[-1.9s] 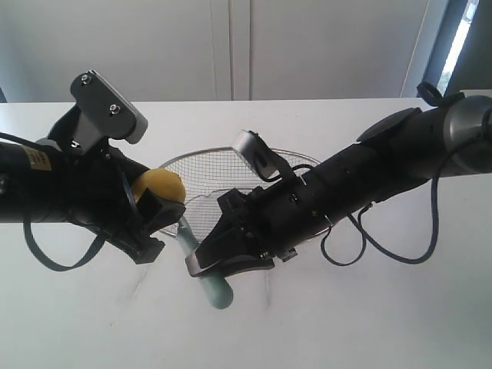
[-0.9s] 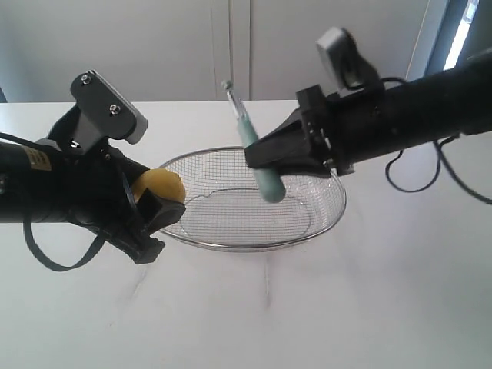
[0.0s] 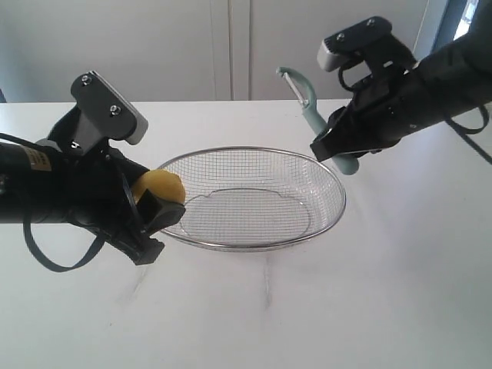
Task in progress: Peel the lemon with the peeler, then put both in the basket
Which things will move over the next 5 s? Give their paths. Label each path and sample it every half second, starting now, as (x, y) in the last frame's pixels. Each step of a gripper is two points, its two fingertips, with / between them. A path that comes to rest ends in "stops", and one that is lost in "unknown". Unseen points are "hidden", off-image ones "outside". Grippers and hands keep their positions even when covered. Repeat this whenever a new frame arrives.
yellow lemon: (158, 191) (158, 194) (158, 195) (158, 196) (158, 196) (158, 196) (158, 197) (158, 198) (157, 203) (155, 213) (173, 145)
teal peeler: (318, 121) (288, 158) (287, 170) (286, 182) (275, 196) (229, 212) stops
robot's left gripper: (146, 180)/(184, 213) (145, 183)/(183, 217) (145, 184)/(183, 217) (145, 184)/(183, 218) (145, 184)/(183, 218) (145, 184)/(183, 218) (145, 185)/(183, 218) (145, 186)/(183, 220) (145, 186)/(183, 220) (143, 201)/(179, 236) (151, 124)/(196, 144)
robot's right gripper: (318, 149)/(333, 141) (292, 182)/(305, 173) (289, 203)/(302, 195) (287, 208)/(300, 199) (285, 214)/(299, 205) (286, 209)/(300, 199) (318, 177)/(318, 177) (313, 152)/(313, 152) stops

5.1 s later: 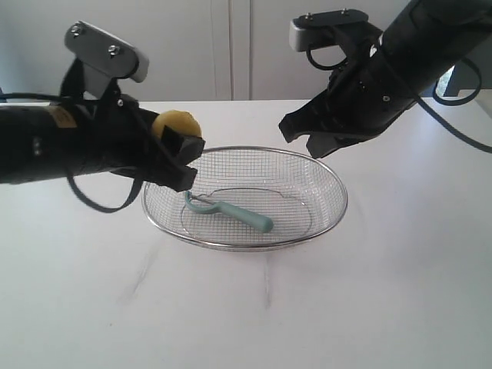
yellow lemon: (176, 131) (193, 149) (198, 162) (198, 174) (200, 185) (205, 191) stops
robot's left gripper: (163, 129)/(207, 148) (196, 131)/(233, 145) (188, 163)/(223, 175) (190, 176)/(223, 188) (191, 176)/(224, 187) (180, 156)/(219, 174) (128, 127)/(130, 129) (115, 110)/(118, 112) (115, 110)/(118, 112) (112, 103)/(114, 105) outside

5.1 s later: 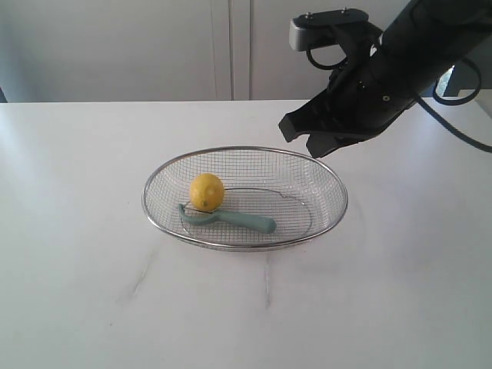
robot's right gripper: (312, 151)/(313, 151) (312, 151)/(313, 151) (312, 151)/(313, 151) (312, 151)/(313, 151) (312, 151)/(313, 151) (312, 151)/(313, 151) (313, 151)/(313, 151) outside outside stops

